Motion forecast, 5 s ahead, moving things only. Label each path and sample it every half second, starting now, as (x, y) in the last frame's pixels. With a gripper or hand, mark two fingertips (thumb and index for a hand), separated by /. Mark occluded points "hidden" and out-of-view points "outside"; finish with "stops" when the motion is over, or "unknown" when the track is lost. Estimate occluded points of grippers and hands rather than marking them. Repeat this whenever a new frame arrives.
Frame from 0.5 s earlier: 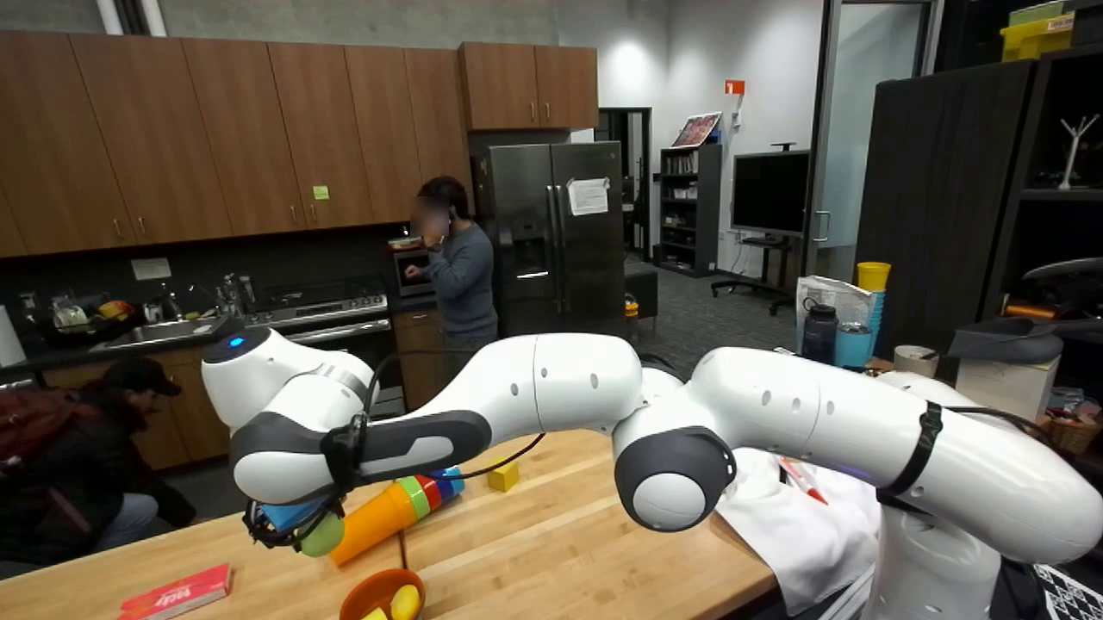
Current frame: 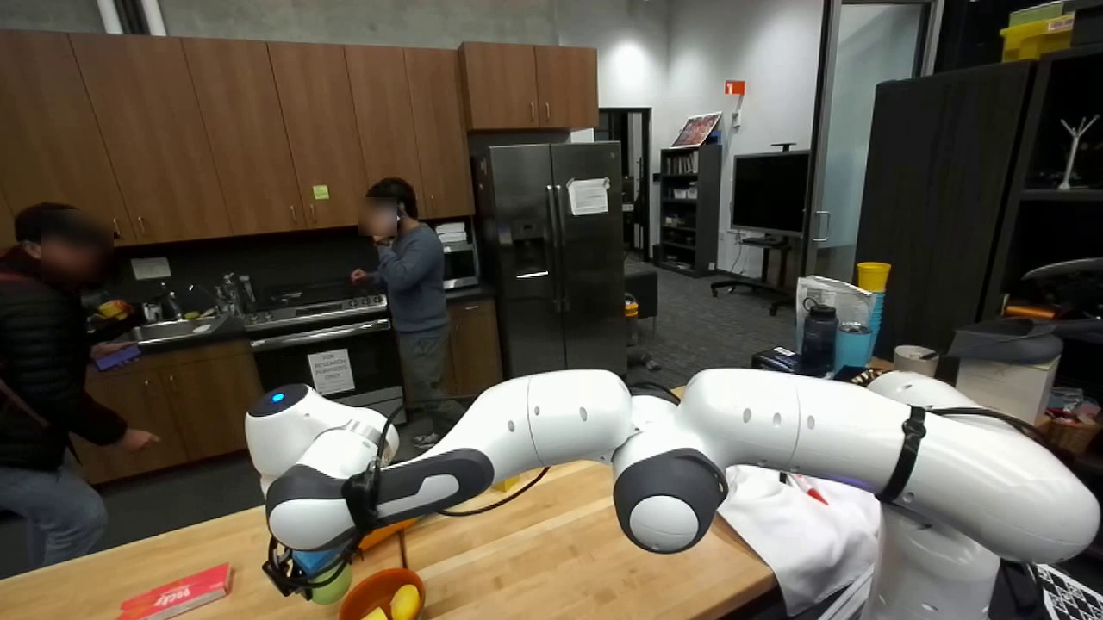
green ball: (327, 580) (326, 580) (325, 580) (319, 574) (296, 541) (295, 500) (332, 448) (348, 415) (325, 436) hidden hidden
hand on the left: (146, 432)/(160, 439) (99, 498)/(106, 506) (52, 563)/(52, 574) (32, 584)/(39, 595) (66, 455)/(90, 477) (80, 367)/(113, 394) (50, 369)/(79, 384) outside outside outside outside
hand on the right: (131, 344)/(133, 358) (159, 354)/(153, 374) (187, 364)/(174, 391) (193, 373)/(175, 404) (158, 375)/(127, 400) (121, 374)/(82, 395) (76, 369)/(41, 389) outside outside outside outside
gripper: (346, 562)/(311, 592) (342, 561)/(307, 591) (342, 561)/(307, 591) (340, 560)/(304, 591) (295, 532)/(257, 564) (308, 484)/(275, 513) (349, 429)/(320, 456) (367, 394)/(337, 419) (344, 421)/(308, 444) (306, 486)/(267, 512) (314, 525)/(274, 550)

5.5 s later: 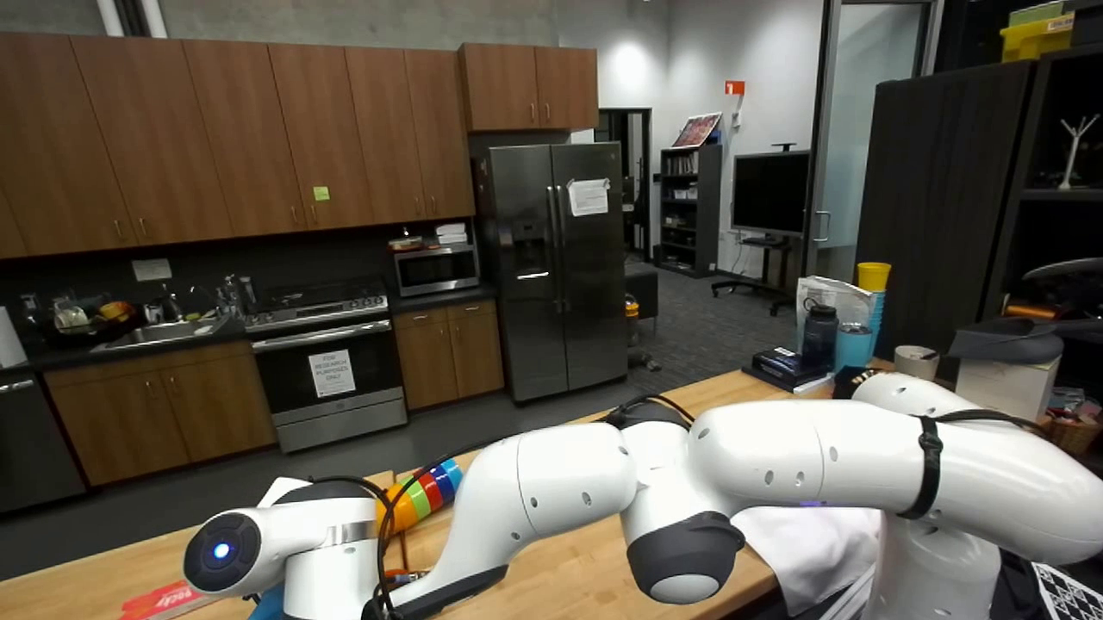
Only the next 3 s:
gripper: (321, 537)/(282, 559) (330, 551)/(290, 568) (336, 570)/(295, 584) (342, 563)/(301, 575) (347, 563)/(304, 577) stops

